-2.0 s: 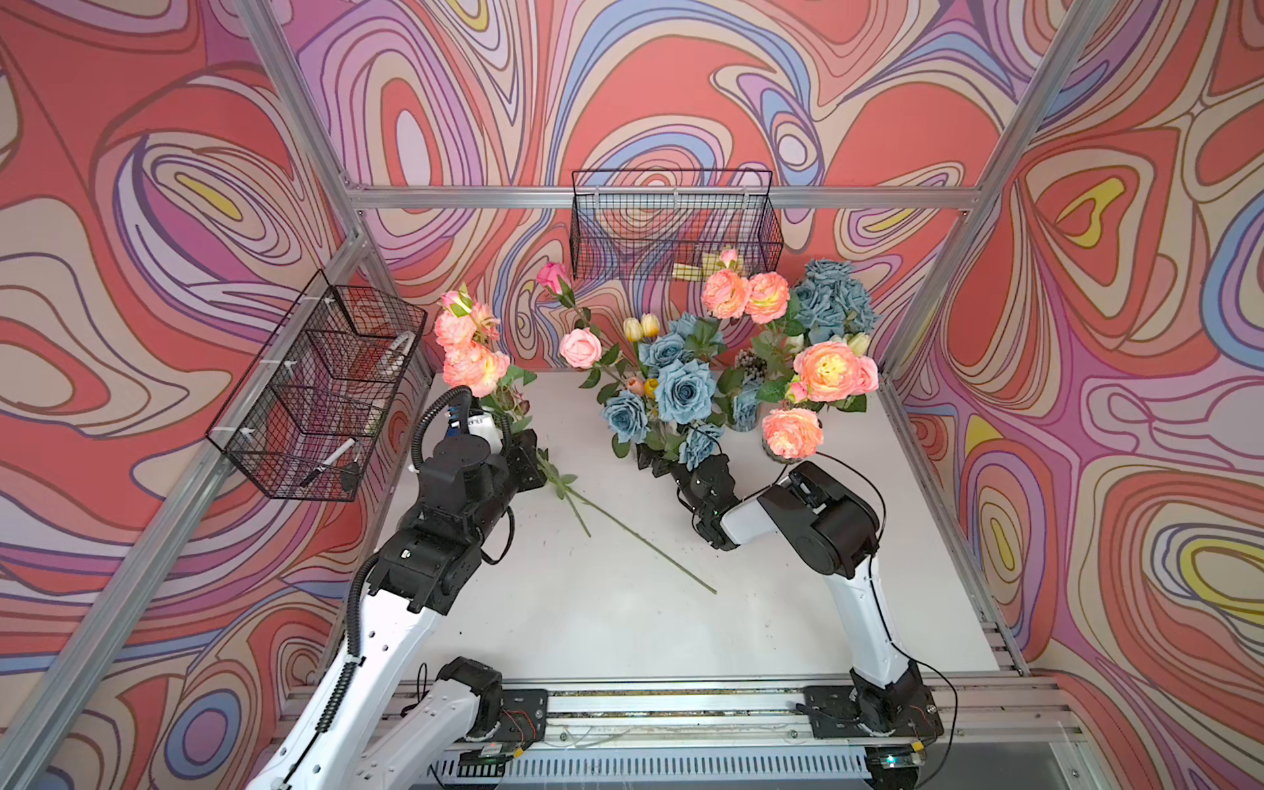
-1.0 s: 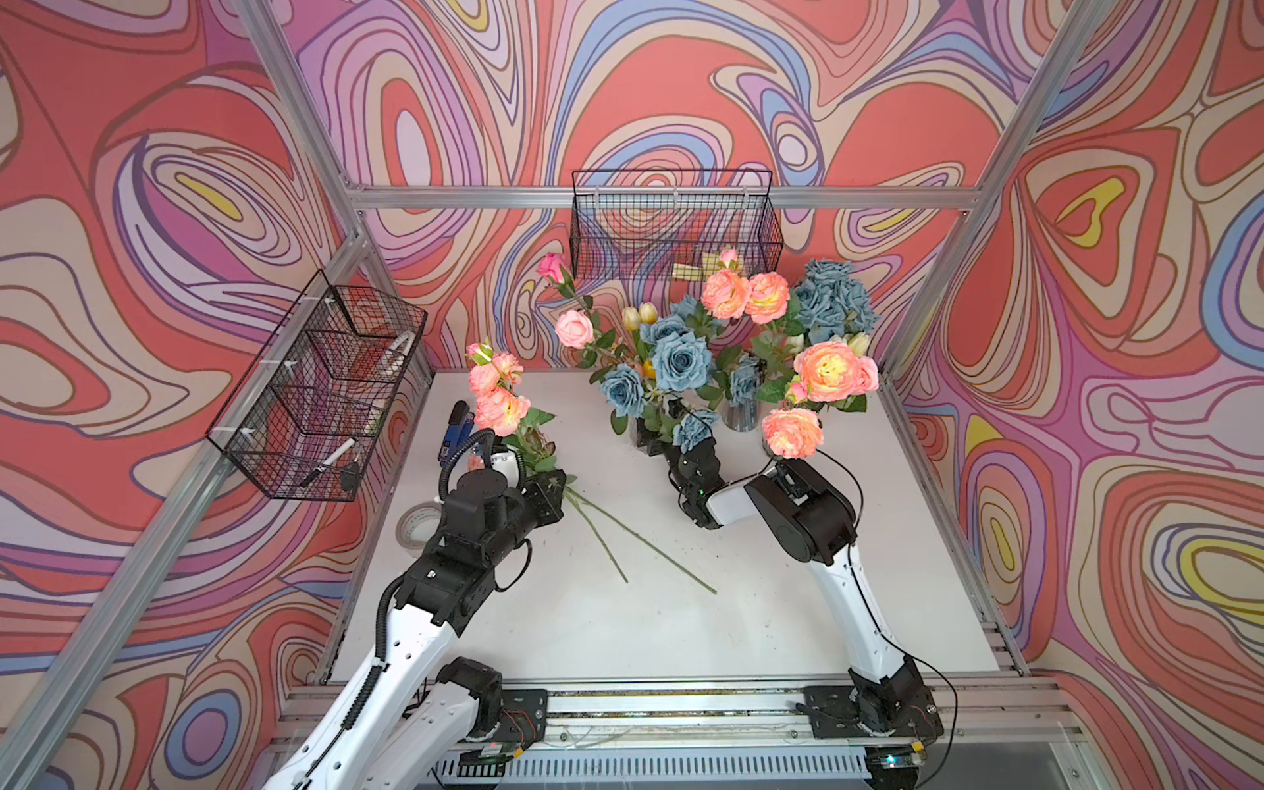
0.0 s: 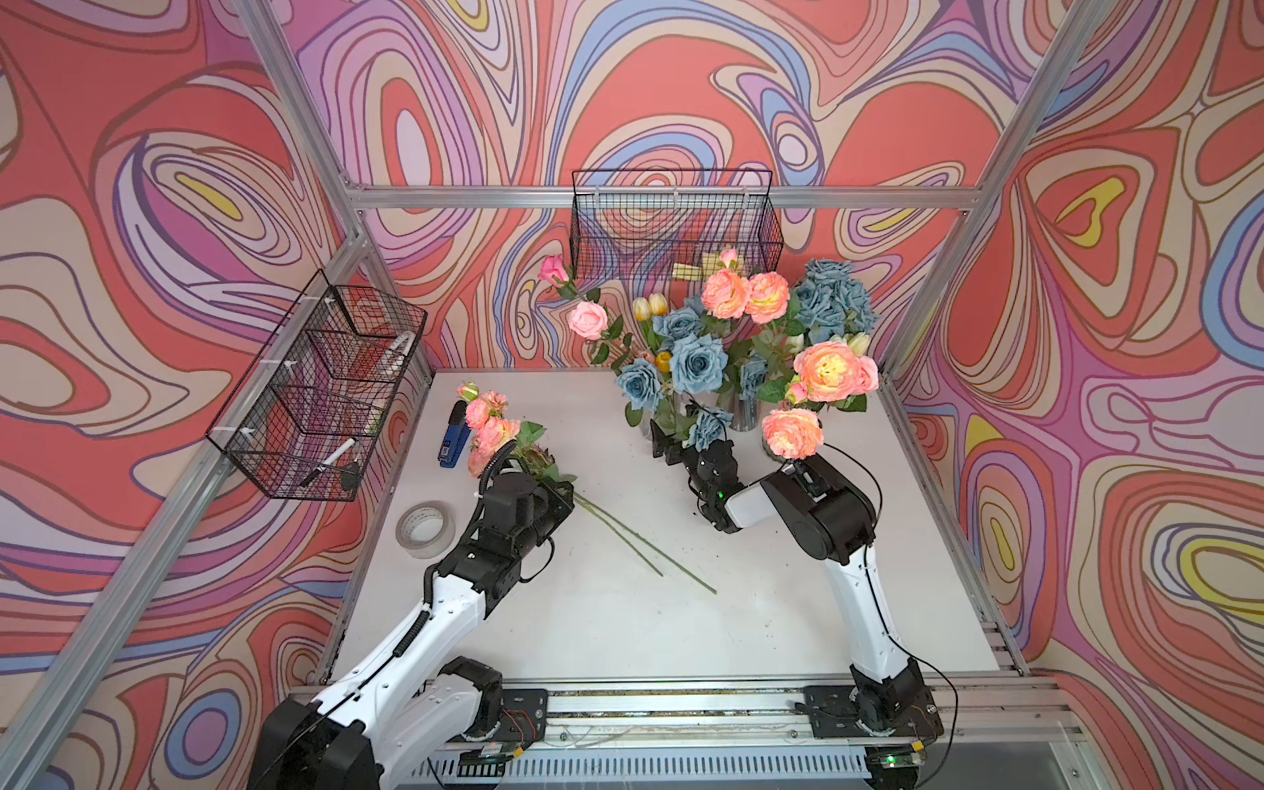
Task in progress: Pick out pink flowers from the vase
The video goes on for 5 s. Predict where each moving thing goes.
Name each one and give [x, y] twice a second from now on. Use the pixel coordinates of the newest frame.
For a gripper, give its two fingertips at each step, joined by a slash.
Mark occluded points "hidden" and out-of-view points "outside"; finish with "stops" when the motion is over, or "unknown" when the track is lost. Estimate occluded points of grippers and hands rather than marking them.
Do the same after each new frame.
peach-pink flower spray: [525, 462] [527, 464] [529, 466] [529, 466] [529, 466] [529, 466] [532, 471] [540, 482] stops
robot's left gripper: [567, 487]/[569, 485] [570, 488]/[572, 486] [572, 490]/[574, 488] [572, 489]/[574, 487] [574, 488]/[575, 485] [574, 486]/[576, 483] [571, 492]/[573, 489] [577, 510]/[578, 507] [582, 525]/[592, 506] [579, 507]/[597, 475] [572, 503]/[599, 465]
robot's right gripper: [652, 420]/[691, 410] [643, 428]/[680, 413] [645, 449]/[680, 429] [665, 440]/[705, 418] [668, 444]/[709, 422] [656, 442]/[695, 431] [661, 468]/[700, 464] [662, 469]/[701, 471] [665, 472]/[704, 476] [685, 486]/[727, 491] [705, 494]/[750, 497]

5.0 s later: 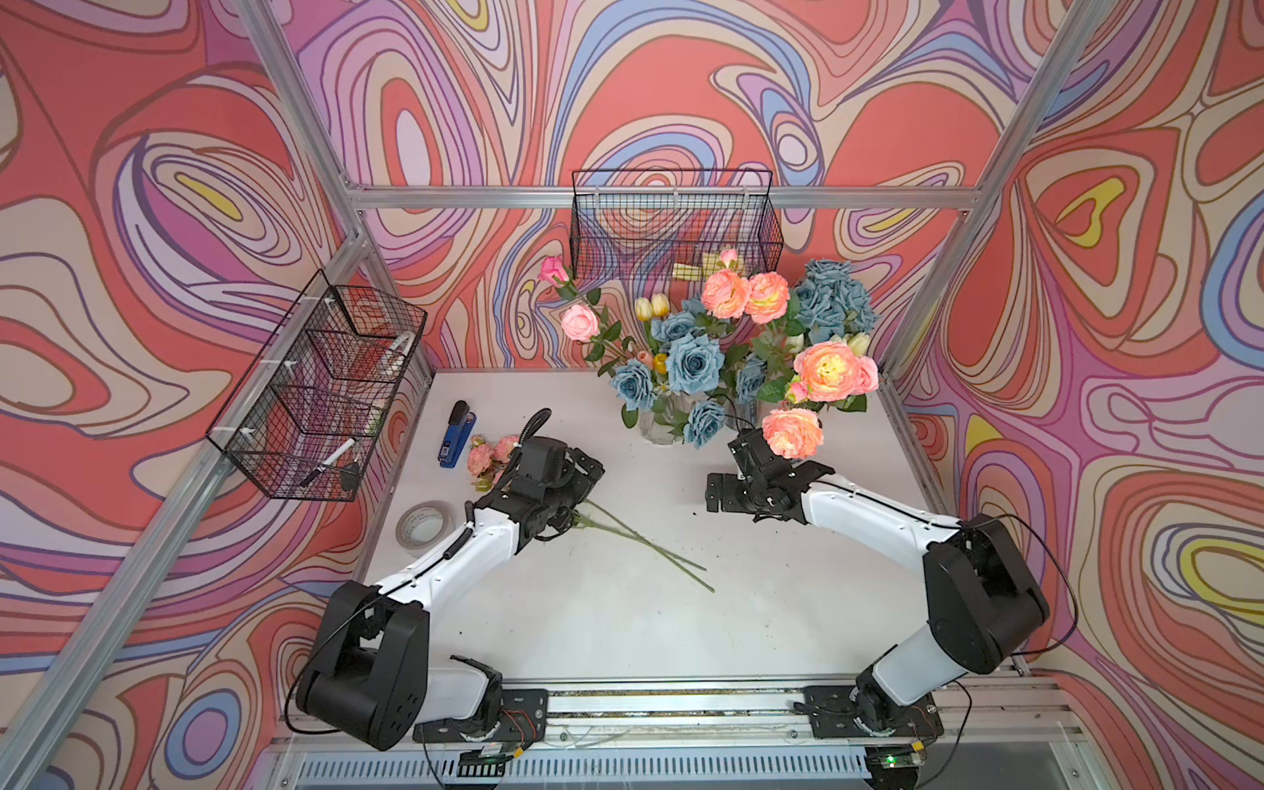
pale pink long-stemmed rose: [610, 354] [610, 354] [610, 354] [610, 354] [612, 352] [617, 349] [620, 343] [620, 335] [623, 331] [633, 324] [640, 318]
robot's left gripper: [572, 503]/[599, 465] [572, 485]/[601, 451] [557, 426]/[592, 402] [560, 385]/[599, 374] [569, 364]/[610, 365] [592, 363]/[625, 371] [613, 341]/[634, 350] [620, 331]/[635, 337] [625, 330]/[640, 336] [633, 325]/[639, 328] [636, 325]/[638, 325]
robot's right gripper: [707, 495]/[753, 497] [733, 509]/[782, 506] [755, 524]/[802, 525] [779, 519]/[814, 531] [796, 517]/[826, 531] [799, 512]/[830, 527] stops

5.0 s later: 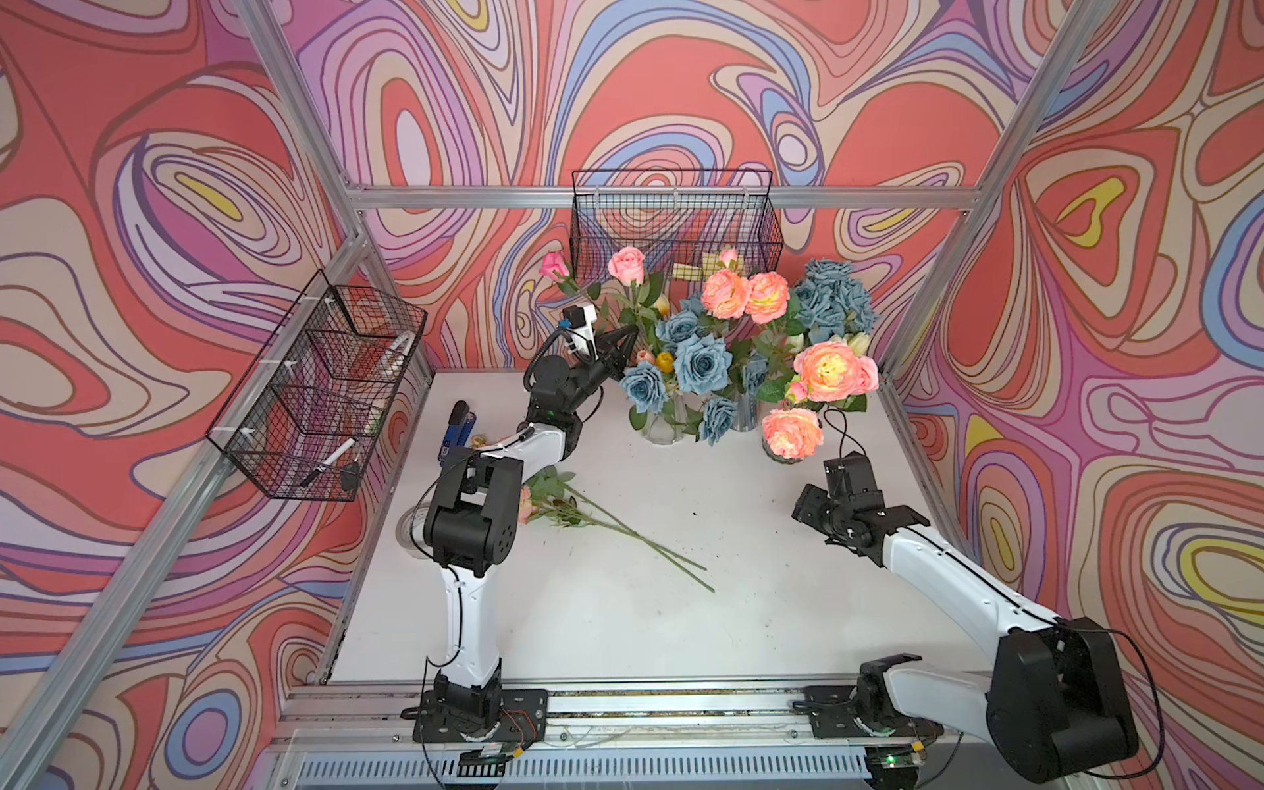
pale pink long-stemmed rose: [640, 318] [636, 323] [634, 317] [631, 301] [622, 261] [611, 223] [576, 171] [537, 142] [567, 201] [613, 279] [644, 349]
robot's left gripper: [636, 326]/[638, 326] [633, 317]/[644, 321] [638, 314]/[642, 315] [638, 300]/[641, 301] [632, 262]/[634, 262] [621, 223]/[623, 224] [591, 174]/[594, 175] [556, 154]/[559, 154] [533, 159]/[536, 158] [603, 265]/[605, 264] [667, 345]/[668, 346]
robot's right gripper: [799, 502]/[830, 518] [799, 502]/[831, 517] [799, 502]/[831, 517] [800, 497]/[833, 512] [797, 483]/[832, 497] [790, 469]/[824, 481] [779, 468]/[811, 476] [778, 473]/[808, 479] [775, 473]/[805, 479] [764, 479]/[788, 482] [772, 484]/[793, 479]

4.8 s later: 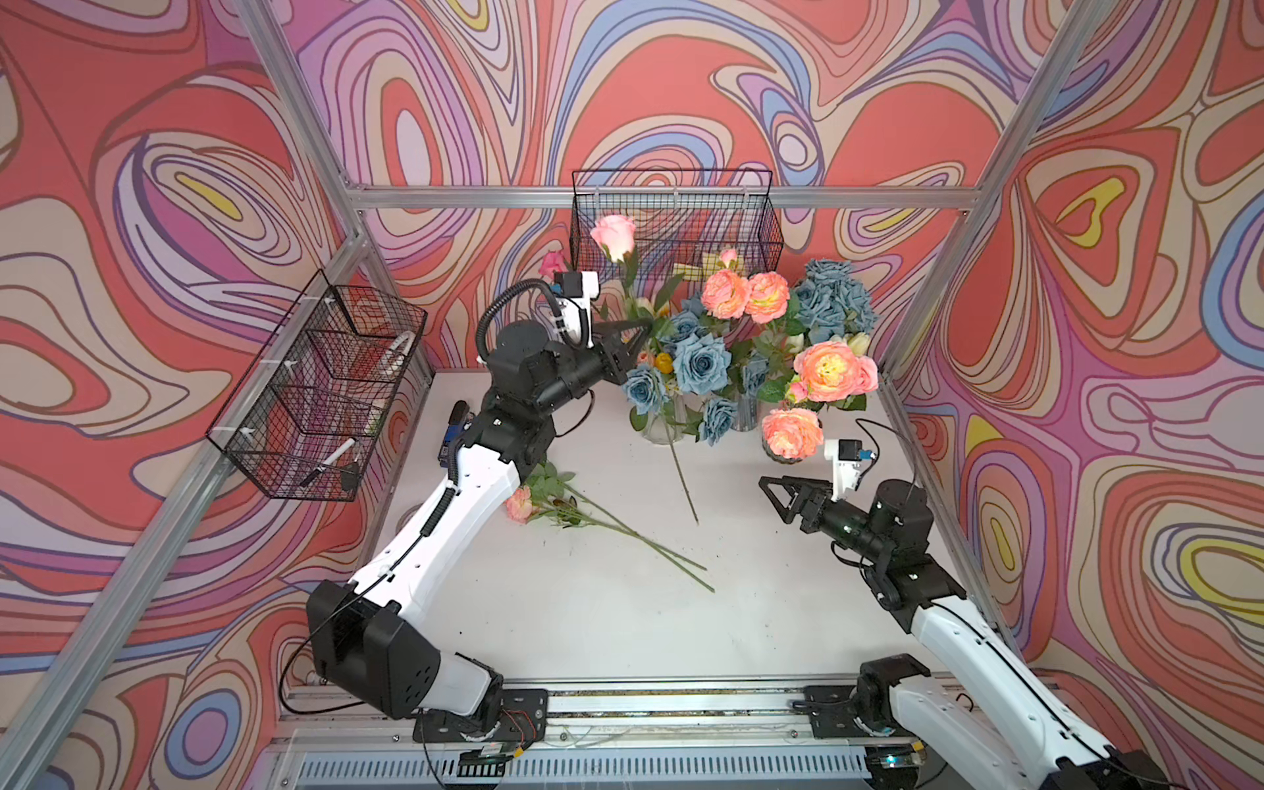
pale pink long-stemmed rose: [640, 326] [650, 383] [634, 408] [613, 414] [605, 415] [590, 419] [597, 424] [611, 425] [617, 425] [619, 418] [620, 410]
robot's left gripper: [649, 321]/[650, 321] [667, 379]/[668, 380] [637, 403]/[639, 403] [612, 404]/[614, 405] [609, 408]/[611, 408] [593, 414]/[595, 414] [599, 418]/[601, 419] [616, 421]/[618, 422] [623, 417]/[625, 417] [616, 414]/[631, 421] [603, 433]/[631, 445]
robot's right gripper: [761, 480]/[781, 480] [752, 491]/[776, 487] [701, 506]/[726, 492] [687, 502]/[709, 488] [676, 507]/[689, 507] [643, 511]/[668, 498] [624, 489]/[656, 466] [618, 473]/[637, 457] [626, 466]/[628, 464] [631, 459]/[633, 457] [642, 449]/[644, 447]

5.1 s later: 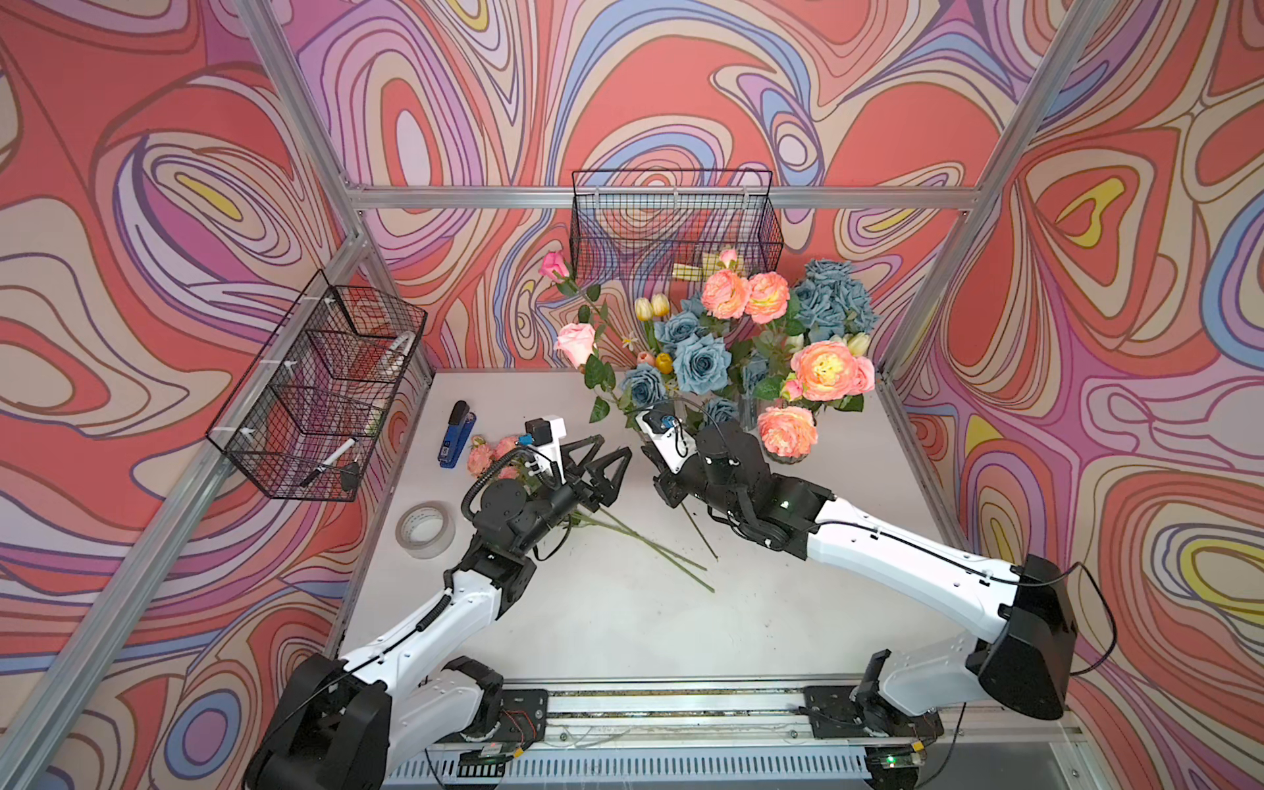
pale pink long-stemmed rose: [620, 409] [597, 418] [581, 436] [567, 464] [566, 481] [572, 485] [575, 486] [573, 480] [571, 476] [585, 481] [592, 484]
robot's left gripper: [602, 438]/[629, 449] [577, 459]/[614, 468] [553, 476]/[595, 478] [533, 483]/[578, 477] [517, 486]/[564, 476] stops
robot's right gripper: [643, 448]/[645, 446] [626, 447]/[628, 445] [607, 459]/[609, 457] [599, 482]/[600, 480] [598, 500]/[599, 498] [602, 505]/[604, 504] [606, 509]/[607, 508] [603, 505]/[604, 504] [595, 500]/[596, 499] [598, 510]/[604, 503] [597, 493]/[608, 483]

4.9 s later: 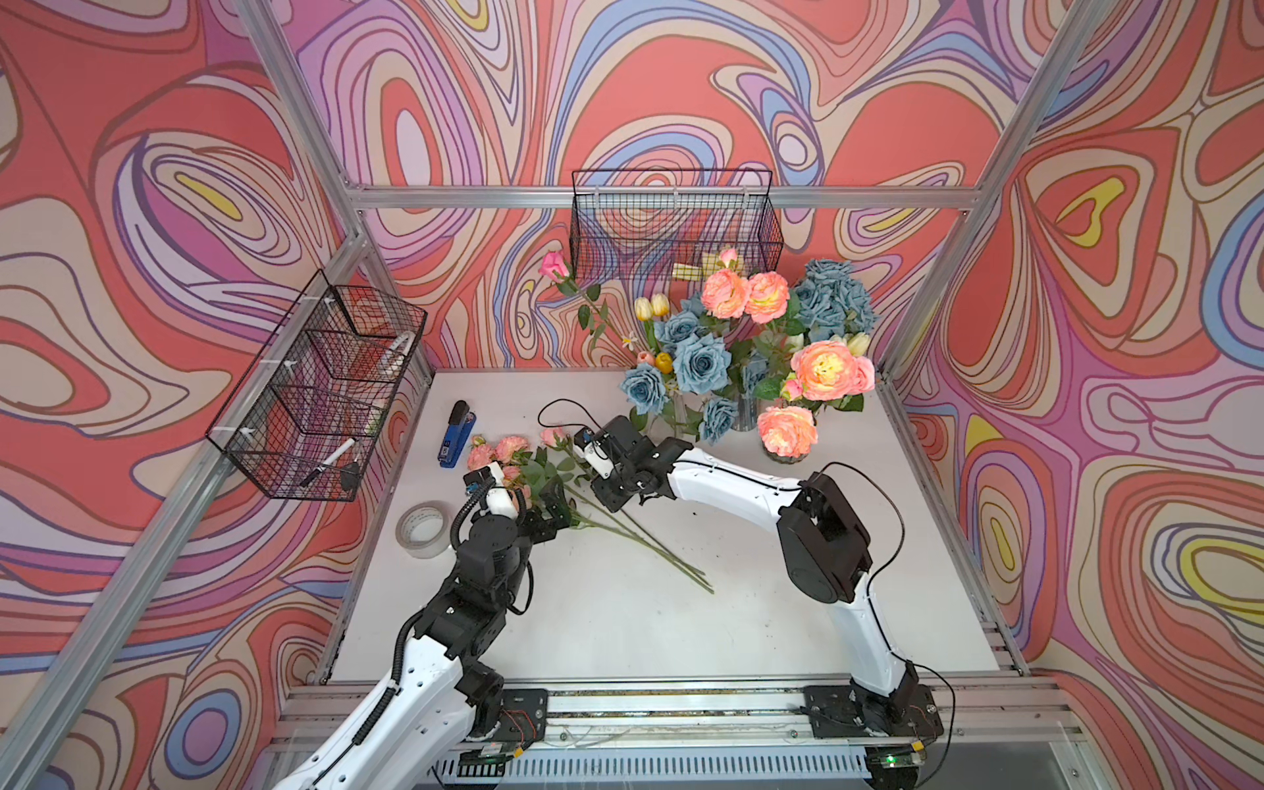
robot's left gripper: [510, 492]/[557, 477] [511, 483]/[556, 468] [516, 478]/[560, 462] [543, 471]/[586, 460] [604, 457]/[645, 462] [665, 464]/[706, 488] [722, 464]/[763, 498] [758, 454]/[802, 485] [789, 436]/[830, 461] [735, 484]/[777, 510] [700, 488]/[747, 515]
robot's right gripper: [597, 493]/[607, 483] [606, 514]/[625, 495] [627, 531]/[651, 505] [657, 548]/[689, 520] [681, 550]/[721, 527] [723, 518]/[765, 516] [773, 492]/[803, 511] [809, 483]/[823, 513] [810, 483]/[821, 511] [788, 471]/[814, 484] [814, 445]/[844, 453]

